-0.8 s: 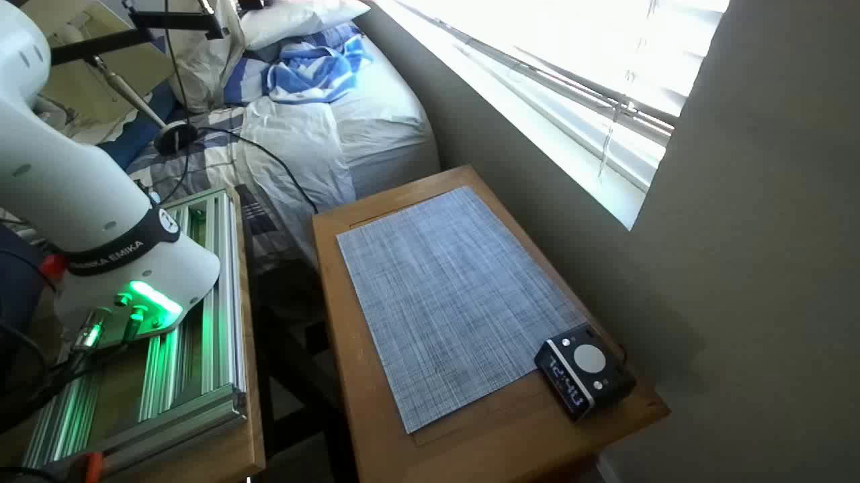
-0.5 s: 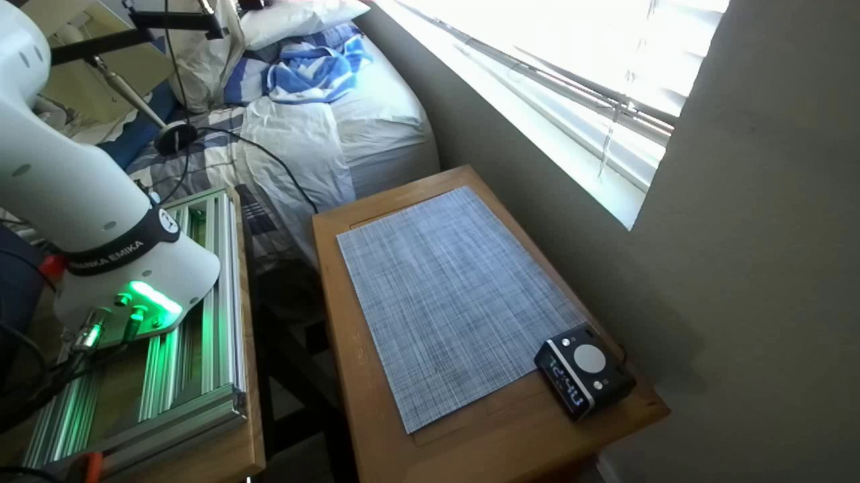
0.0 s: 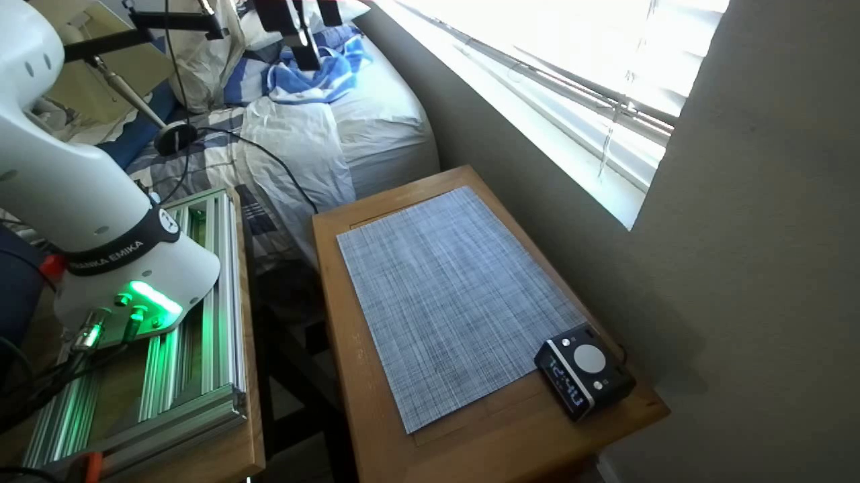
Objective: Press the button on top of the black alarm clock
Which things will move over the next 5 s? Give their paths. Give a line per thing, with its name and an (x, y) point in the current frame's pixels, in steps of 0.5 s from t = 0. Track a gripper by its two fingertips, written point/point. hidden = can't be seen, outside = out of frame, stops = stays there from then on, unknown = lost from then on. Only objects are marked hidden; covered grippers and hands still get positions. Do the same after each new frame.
gripper: (313, 68)/(336, 28) (407, 150)/(430, 104) (481, 230)/(504, 182) (513, 272)/(539, 223) (510, 281)/(536, 231) (510, 321)/(527, 269) (553, 339)/(558, 306) (587, 337)/(587, 334) (594, 356)/(594, 355) stops

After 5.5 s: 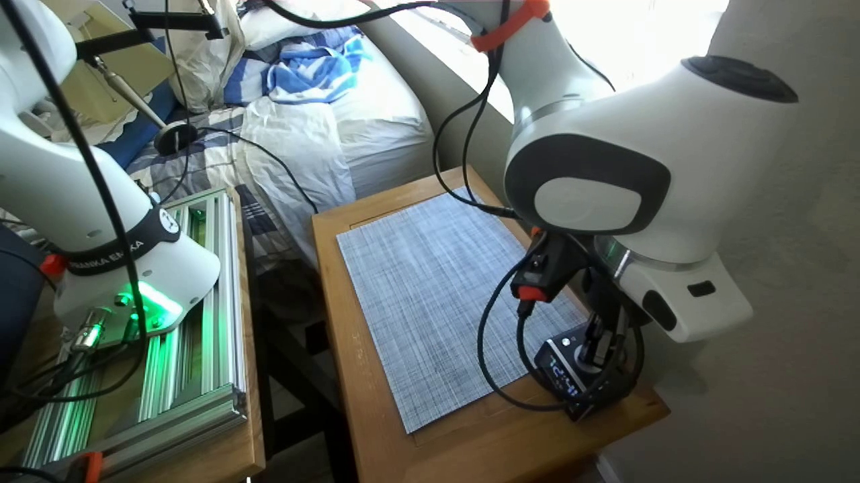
gripper: (586, 362)/(586, 361) (586, 362)/(586, 361) (586, 362)/(586, 362) (586, 362)/(586, 362) (586, 362)/(586, 362) (587, 362)/(587, 361) (590, 358)/(590, 358) (596, 359)/(597, 344) (603, 364)/(602, 317) (619, 345)/(604, 284) (627, 313)/(597, 255)

